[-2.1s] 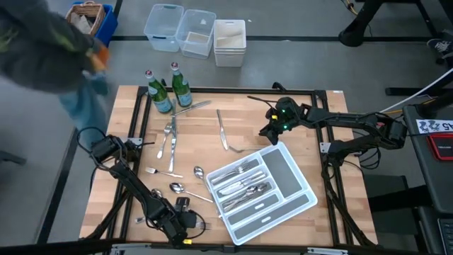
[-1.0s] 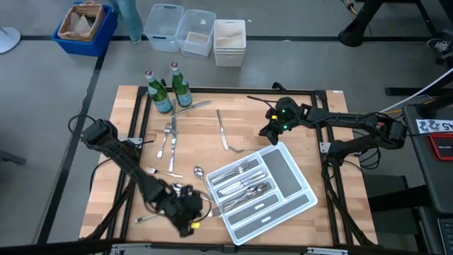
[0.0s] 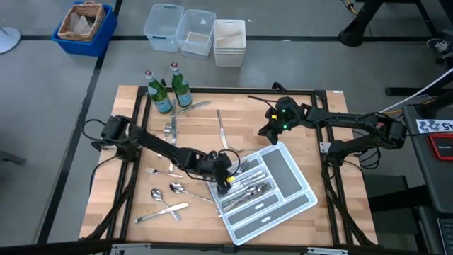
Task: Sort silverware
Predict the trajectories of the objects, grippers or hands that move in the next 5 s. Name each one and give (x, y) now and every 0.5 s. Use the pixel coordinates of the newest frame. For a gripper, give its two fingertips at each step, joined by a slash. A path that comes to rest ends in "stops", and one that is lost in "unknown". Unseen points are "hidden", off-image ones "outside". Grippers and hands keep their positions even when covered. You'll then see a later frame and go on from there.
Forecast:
silver fork: (248, 149) (248, 149) (248, 149) (248, 149) (248, 149) (248, 149) (248, 149) (247, 149) (241, 145) (229, 138) (226, 146)
robot's left gripper: (231, 174)/(231, 175) (231, 174)/(232, 175) (231, 171)/(234, 174) (234, 166)/(236, 169) (228, 164)/(230, 167) (218, 166)/(221, 169) (218, 167)/(221, 169) (217, 169)/(219, 172) (211, 170)/(213, 174) (207, 170)/(209, 174) (201, 157)/(204, 161)
robot's right gripper: (258, 134)/(259, 131) (254, 134)/(255, 131) (252, 136)/(253, 133) (242, 146)/(242, 142) (237, 149)/(237, 145) (237, 151)/(237, 148) (237, 154)/(237, 150) (236, 153)/(236, 152) (230, 150)/(230, 150) (213, 143)/(213, 143) (227, 149)/(226, 149)

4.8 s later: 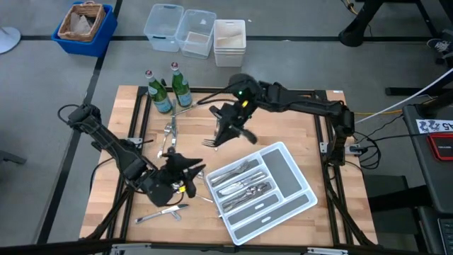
silver fork: (223, 142) (231, 152) (229, 152) (226, 152) (221, 149) (219, 148) (218, 147) (218, 146) (217, 145) (217, 145) (221, 150)
robot's left gripper: (203, 160)/(205, 164) (205, 146)/(208, 149) (219, 139)/(223, 145) (225, 139)/(230, 149) (227, 140)/(229, 145) (227, 142)/(228, 143) (227, 143)/(227, 143) (226, 143)/(226, 143) (225, 146)/(225, 146) (225, 146)/(225, 146) (230, 151)/(230, 151)
robot's right gripper: (216, 146)/(216, 145) (232, 156)/(231, 156) (229, 160)/(228, 160) (225, 158)/(224, 158) (219, 156)/(219, 155) (218, 155)/(218, 155) (214, 152)/(212, 150) (211, 150)/(209, 148) (214, 152)/(210, 149) (220, 142)/(216, 137) (248, 128)/(245, 124)

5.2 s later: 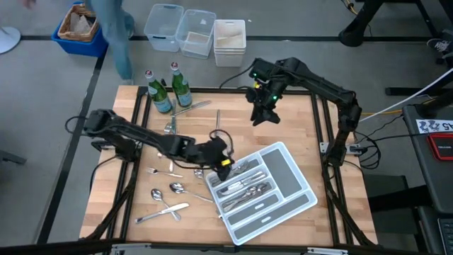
silver fork: (224, 153) (226, 164) (229, 170) stops
robot's left gripper: (234, 161)/(234, 161) (223, 167)/(223, 167) (224, 173)/(224, 173) (228, 173)/(229, 175) (229, 166)/(232, 169) (216, 141)/(220, 143) (189, 146)/(193, 148) (177, 141)/(181, 142) (161, 137)/(165, 138) stops
robot's right gripper: (254, 126)/(252, 122) (254, 126)/(252, 122) (254, 126)/(251, 121) (254, 126)/(251, 121) (254, 126)/(252, 121) (250, 118)/(249, 112) (249, 119)/(248, 114) (254, 128)/(253, 123) (247, 125)/(247, 119) (244, 122)/(243, 117) (243, 122)/(243, 117)

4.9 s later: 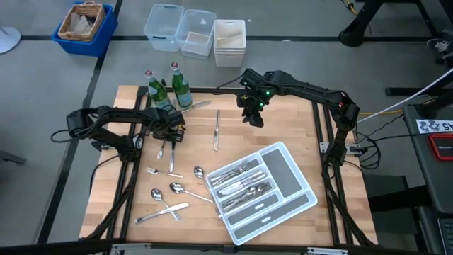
silver fork: (164, 140) (164, 140) (165, 139) (178, 139) (192, 140) (196, 151) (199, 154) (200, 155) (200, 155) (199, 154) (217, 157)
robot's left gripper: (164, 137)/(168, 138) (166, 136)/(167, 137) (166, 136)/(167, 136) (168, 137)/(168, 137) (195, 135)/(195, 135) (200, 149)/(200, 149) (203, 152)/(204, 152) stops
robot's right gripper: (243, 122)/(243, 117) (243, 122)/(243, 117) (243, 122)/(243, 117) (243, 125)/(242, 119) (228, 133)/(225, 126) (215, 133)/(212, 126) (211, 139)/(208, 132) (211, 141)/(208, 133) (210, 141)/(207, 135) (211, 139)/(211, 139) (218, 144)/(217, 144)

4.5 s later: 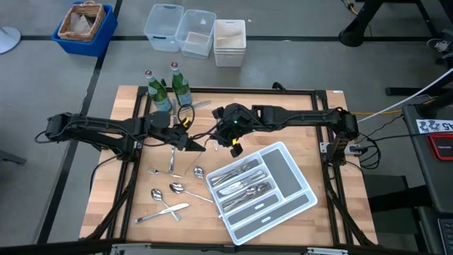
silver fork: (199, 154) (217, 157) (236, 160) (234, 164) (233, 168) (231, 171) stops
robot's left gripper: (205, 150)/(205, 150) (205, 149)/(205, 151) (202, 152)/(203, 154) (202, 152)/(202, 154) (199, 154)/(200, 156) (186, 178)/(186, 182) (188, 190)/(186, 196) (188, 189)/(186, 195) (186, 188)/(186, 189) stops
robot's right gripper: (211, 139)/(211, 139) (218, 144)/(217, 144) (241, 157)/(241, 157) (245, 163)/(245, 162) (242, 166)/(242, 165) (241, 167)/(241, 163) (237, 167)/(237, 162) (226, 161)/(226, 156) (222, 157)/(222, 152) (225, 158)/(225, 153) (232, 160)/(231, 155)

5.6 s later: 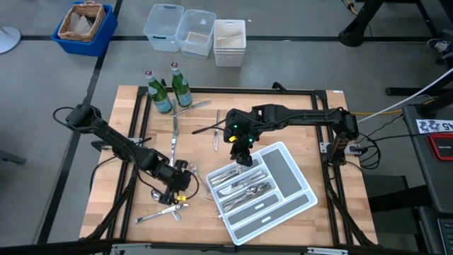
large silver spoon: (190, 191) (190, 186) (204, 174) (214, 166) (218, 166) (221, 166) (225, 166) (224, 163) (221, 157) (215, 141) (207, 138)
robot's left gripper: (185, 190)/(185, 190) (190, 190)/(190, 191) (210, 173)/(210, 173) (215, 165)/(215, 165) (216, 164)/(216, 165) (216, 164)/(216, 164) (216, 164)/(216, 164) (217, 161)/(216, 166) (216, 149)/(217, 155) (195, 146)/(197, 148) (192, 140)/(193, 141)
robot's right gripper: (232, 160)/(231, 155) (234, 165)/(233, 161) (223, 168)/(222, 163) (226, 173)/(225, 169) (224, 169)/(225, 166) (223, 173)/(224, 170) (224, 171)/(224, 170) (223, 170)/(223, 170) (222, 160)/(222, 160) (218, 146)/(218, 146) (211, 143)/(211, 142)

